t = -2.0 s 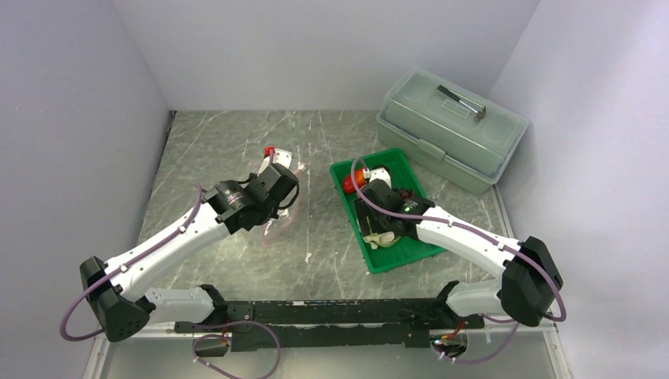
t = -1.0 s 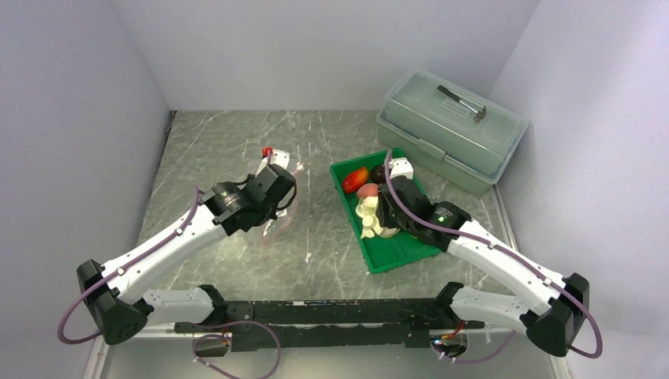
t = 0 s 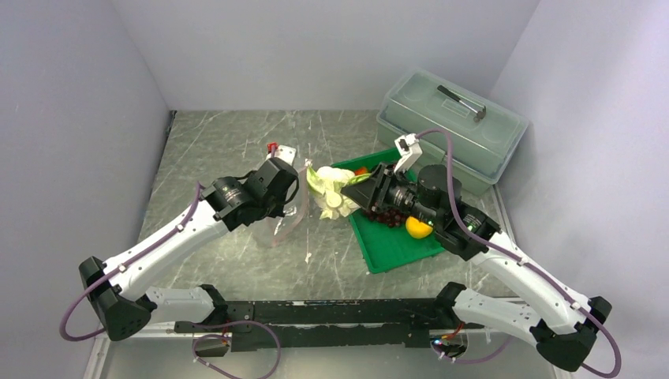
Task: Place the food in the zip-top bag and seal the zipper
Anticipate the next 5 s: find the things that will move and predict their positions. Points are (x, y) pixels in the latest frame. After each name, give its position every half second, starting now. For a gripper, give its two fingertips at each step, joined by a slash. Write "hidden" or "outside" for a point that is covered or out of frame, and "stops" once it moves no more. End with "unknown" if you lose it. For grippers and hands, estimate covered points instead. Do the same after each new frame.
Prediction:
clear zip-top bag: (278, 207) (278, 206) (274, 204) (267, 201) (261, 203) (259, 202) (257, 196) (254, 190) (281, 187) (296, 186) (296, 191)
white cauliflower with green leaves: (333, 191) (321, 193) (315, 194) (308, 195) (302, 201) (292, 205) (284, 205) (282, 203) (296, 204) (308, 194) (304, 199)
robot's left gripper: (275, 203)/(275, 203) (279, 202)/(279, 202) (281, 200)/(281, 200) (281, 199)/(281, 199) (278, 198)/(278, 198) (277, 198)/(277, 198) (285, 203)/(285, 203) (290, 199)/(290, 199) (294, 203)/(294, 203) (303, 200)/(303, 200) (305, 199)/(305, 199)
robot's right gripper: (344, 189)/(350, 188) (329, 190)/(334, 191) (323, 191)/(328, 193) (318, 195)/(323, 198) (310, 204)/(316, 206) (296, 205)/(303, 207) (287, 211)/(294, 212) (285, 203)/(292, 203) (293, 202)/(299, 201) (309, 194)/(316, 195) (302, 191)/(323, 192)

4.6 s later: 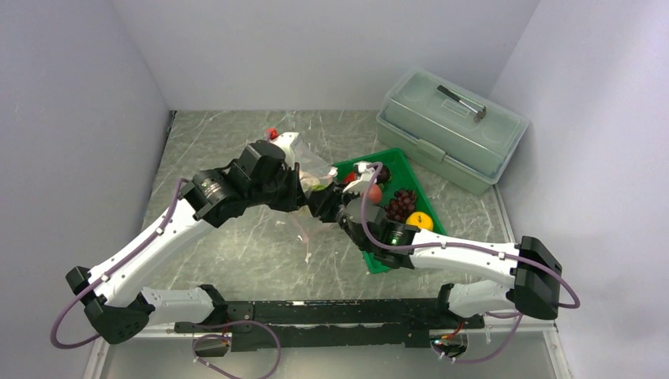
clear zip-top bag: (298, 186) (295, 192) (292, 198) (288, 204) (284, 206) stops
white cauliflower with green leaves: (309, 192) (302, 201) (294, 211) (286, 219) (280, 222) stops
round yellow fruit: (419, 225) hidden hidden hidden hidden hidden (419, 225) (419, 225) (419, 225) (419, 221) (407, 208)
robot's left gripper: (307, 201)/(307, 201) (301, 196)/(301, 196) (281, 193)/(281, 193) (269, 185)/(269, 185) (270, 186)/(270, 186) (275, 194)/(275, 194) stops
robot's right gripper: (306, 192)/(313, 192) (300, 190)/(323, 191) (306, 187)/(329, 184) (333, 180)/(359, 177) (364, 184)/(393, 184) (385, 204)/(418, 207) (404, 217)/(435, 224) (408, 220)/(437, 230) (408, 220)/(434, 229) (411, 218)/(433, 227) (404, 203)/(427, 211)

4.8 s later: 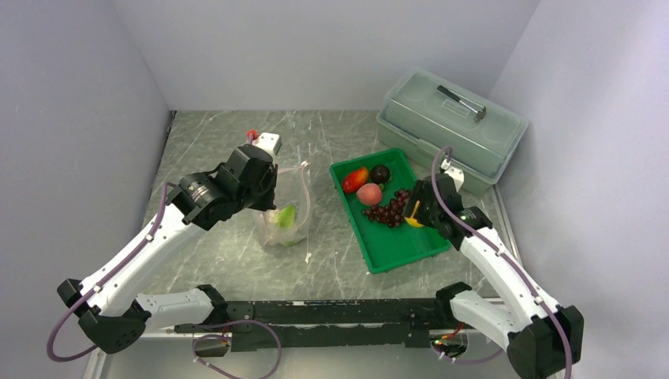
clear zip-top bag: (283, 207) (283, 207) (283, 207) (283, 207) (283, 207) (283, 207) (283, 207) (282, 208) (282, 208) (289, 200) (292, 180)
white cauliflower with green leaves: (280, 223) (280, 223) (280, 223) (280, 223) (280, 224) (280, 224) (278, 225) (278, 226) (278, 226) (284, 216) (287, 196)
round yellow fruit: (417, 214) (385, 197) (353, 181) (328, 182) (311, 185) (294, 187) (292, 190) (281, 221) (280, 224) (287, 223) (291, 203)
robot's left gripper: (273, 196)/(273, 196) (274, 196)/(274, 196) (275, 196)/(275, 196) (276, 196)/(276, 196) (278, 196)/(278, 196) (277, 196)/(277, 196) (277, 197)/(277, 197) (277, 197)/(277, 197) (276, 195)/(276, 195) (271, 182)/(271, 182) (277, 163)/(277, 163)
robot's right gripper: (408, 209)/(431, 217) (389, 189)/(409, 194) (349, 182)/(367, 180) (313, 181)/(332, 175) (290, 185)/(312, 177) (283, 191)/(307, 183) (283, 189)/(308, 181) (282, 188)/(313, 180) (285, 186)/(315, 178) (321, 172)/(351, 165) (335, 178)/(366, 171)

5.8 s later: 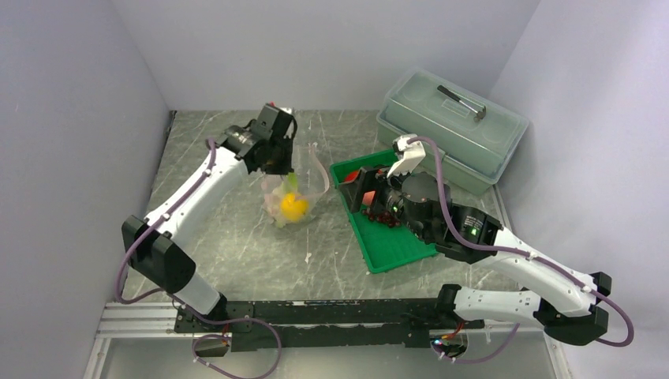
clear zip-top bag: (295, 186) (295, 190) (295, 186) (294, 178) (291, 166) (292, 178) (276, 192) (267, 188) (274, 194) (276, 201) (269, 199)
white cauliflower with green leaves: (284, 200) (292, 195) (292, 191) (284, 188) (278, 182) (289, 185) (270, 198) (257, 199) (268, 205) (272, 209) (264, 208)
round yellow fruit: (295, 207) (303, 201) (305, 198) (301, 195) (299, 187) (307, 192) (290, 206) (277, 205) (285, 213) (287, 222) (279, 219)
robot's left gripper: (287, 172)/(287, 172) (276, 168)/(276, 168) (280, 139)/(280, 139) (275, 192)/(275, 192) (274, 134)/(274, 134) (272, 197)/(272, 197) (256, 151)/(256, 151) (259, 182)/(259, 182) (257, 173)/(257, 173) (260, 173)/(260, 173) (253, 177)/(253, 177)
robot's right gripper: (341, 184)/(371, 178) (339, 185)/(369, 179) (340, 186)/(370, 179) (338, 187)/(368, 181) (338, 187)/(368, 181) (336, 189)/(366, 182) (336, 189)/(366, 183) (334, 190)/(364, 184) (333, 191)/(363, 185) (328, 207)/(358, 199) (342, 205)/(372, 200)

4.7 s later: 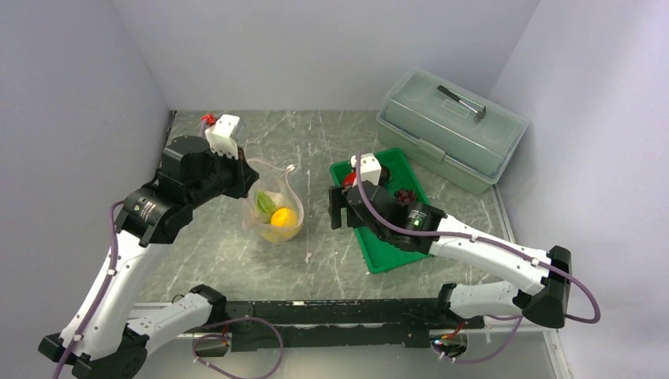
clear zip-top bag: (274, 201) (265, 197) (256, 198) (254, 202) (252, 205) (252, 205) (251, 206) (263, 192) (263, 244) (261, 227) (266, 226)
white cauliflower with green leaves: (271, 209) (259, 207) (250, 206) (250, 207) (250, 208) (250, 208) (250, 209) (274, 199) (283, 239) (288, 231) (296, 230)
round yellow fruit: (284, 222) (276, 216) (267, 216) (267, 219) (267, 221) (267, 221) (267, 221) (284, 207) (284, 267) (291, 255) (299, 251)
robot's left gripper: (258, 174)/(258, 174) (243, 175)/(243, 175) (246, 183)/(246, 183) (247, 189)/(247, 189) (244, 191)/(244, 191) (243, 193)/(243, 193) (242, 194)/(242, 194) (237, 184)/(237, 184) (239, 208)/(239, 208) (237, 203)/(237, 203) (243, 203)/(243, 203)
robot's right gripper: (331, 208)/(361, 201) (349, 200)/(379, 196) (349, 207)/(378, 203) (311, 228)/(336, 220) (283, 215)/(305, 208) (270, 210)/(286, 203) (269, 206)/(269, 206) (277, 178)/(277, 178) (281, 249)/(281, 249) (284, 222)/(284, 222) (288, 228)/(289, 228)

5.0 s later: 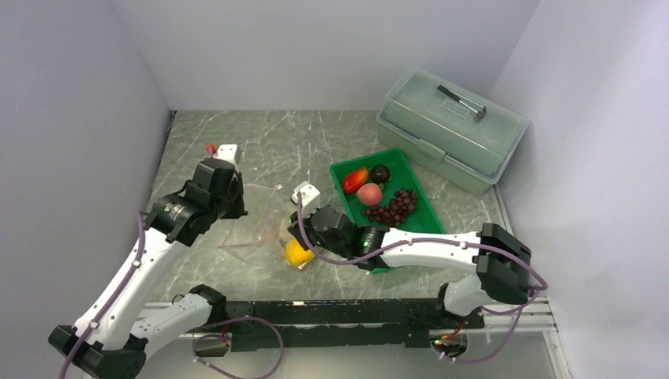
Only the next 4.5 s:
clear zip-top bag: (267, 226) (269, 226) (270, 222) (245, 189) (260, 199) (267, 203) (266, 204) stops
white cauliflower with green leaves: (297, 230) (290, 223) (288, 222) (248, 191) (264, 198) stops
round yellow fruit: (300, 251) (296, 247) (290, 246) (250, 211) (269, 218) (277, 221) stops
robot's left gripper: (242, 203)/(242, 203) (238, 208)/(238, 208) (241, 195)/(241, 195) (236, 159)/(236, 159) (252, 184)/(252, 184) (266, 190)/(266, 190) (259, 187)/(259, 187) (253, 190)/(253, 190) stops
robot's right gripper: (289, 228)/(291, 226) (302, 212)/(323, 198) (320, 213)/(343, 200) (334, 213)/(358, 201) (340, 214)/(365, 203) (346, 214)/(373, 205) (351, 202)/(381, 196) (356, 194)/(386, 191) stops

